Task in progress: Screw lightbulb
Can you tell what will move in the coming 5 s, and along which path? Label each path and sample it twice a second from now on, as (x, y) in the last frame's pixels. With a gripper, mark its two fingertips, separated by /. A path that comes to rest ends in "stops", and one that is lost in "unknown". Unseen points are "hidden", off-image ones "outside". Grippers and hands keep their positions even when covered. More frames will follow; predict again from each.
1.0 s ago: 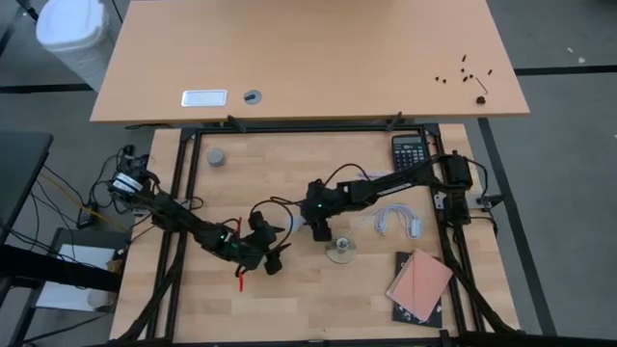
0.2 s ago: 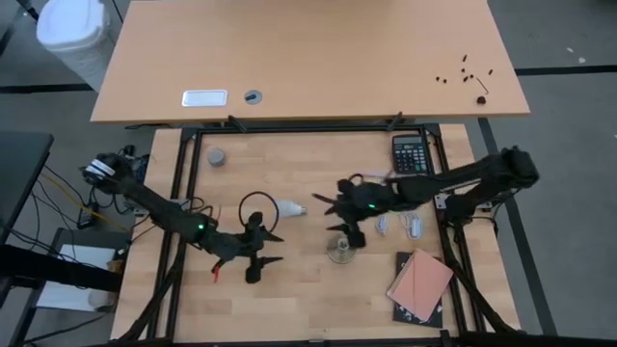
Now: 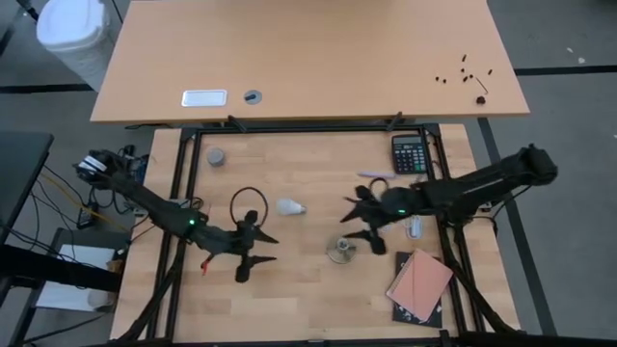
white lightbulb: (290, 207) (291, 202) (296, 194) (307, 187) (315, 185) (316, 185) (310, 186) (301, 190) (294, 197) (292, 202) (292, 201)
robot's left gripper: (280, 243)/(278, 259) (261, 234)/(259, 244) (252, 243)/(251, 245) (249, 247)/(249, 247) (251, 242)/(251, 242) (250, 241)/(250, 241) (244, 239)/(244, 240) (240, 229)/(240, 230) (239, 218)/(239, 218) (240, 210)/(240, 210) (240, 210)/(240, 210)
robot's right gripper: (342, 236)/(339, 222) (376, 254)/(369, 240) (384, 258)/(381, 253) (389, 260)/(388, 260) (388, 260)/(387, 257) (388, 258)/(386, 256) (393, 255)/(391, 253) (403, 247)/(402, 246) (391, 225)/(390, 223) (385, 208)/(385, 206) (385, 208)/(385, 206)

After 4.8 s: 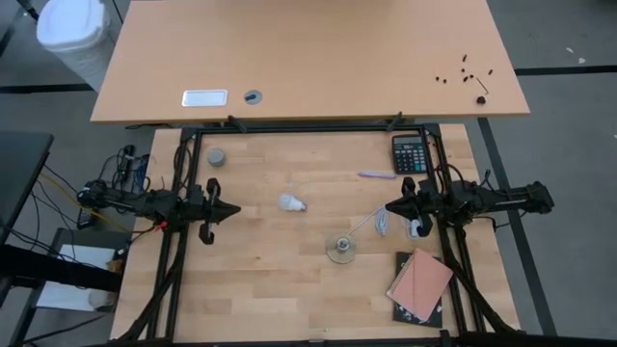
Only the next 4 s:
white lightbulb: (291, 202) (292, 200) (297, 193) (305, 189) (311, 186) (305, 188) (298, 193) (293, 198) (293, 198)

